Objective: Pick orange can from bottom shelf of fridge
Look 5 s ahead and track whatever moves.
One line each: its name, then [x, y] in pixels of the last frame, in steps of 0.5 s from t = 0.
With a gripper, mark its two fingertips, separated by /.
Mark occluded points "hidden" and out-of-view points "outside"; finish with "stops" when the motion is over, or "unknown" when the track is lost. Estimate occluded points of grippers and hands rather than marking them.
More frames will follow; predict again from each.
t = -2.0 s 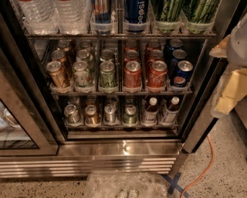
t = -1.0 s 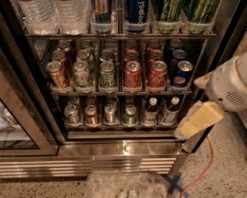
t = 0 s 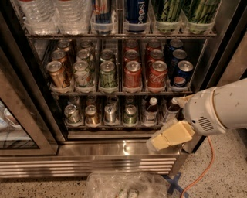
robot gripper: [149, 148]/[176, 100] [124, 155]/[154, 114] [101, 172]/[137, 138] [100, 178]/[141, 149] [92, 176]/[134, 147] [76, 175]/[118, 143] [52, 173]/[93, 137] [47, 172]/[90, 144] [52, 164]/[95, 146] [58, 155]/[100, 146] [59, 154]/[100, 146]

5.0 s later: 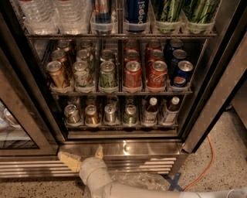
robot gripper: [59, 154]/[100, 146] [61, 145]/[101, 139] [63, 134]/[103, 128] [64, 131]/[97, 127] [72, 128]/[90, 126] [75, 126]/[93, 124] [77, 123]/[97, 120] [78, 120]/[98, 117] [80, 118]/[100, 115] [78, 119]/[99, 115] [75, 120]/[99, 116]

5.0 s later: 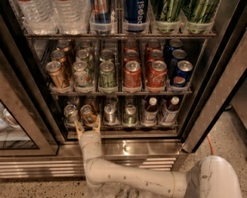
orange can: [89, 115] [92, 115] [92, 115] [92, 115] [91, 115] [92, 115] [92, 115] [92, 115] [92, 115] [93, 114] [96, 112]
robot gripper: [75, 120]/[99, 116] [70, 130]/[92, 126] [72, 131]/[96, 128] [75, 129]/[98, 126] [77, 124]/[99, 120] [80, 119]/[101, 116] [82, 115]/[103, 112] [83, 113]/[102, 111] [83, 113]/[101, 111] [84, 111]/[101, 109] [85, 110]/[104, 108]

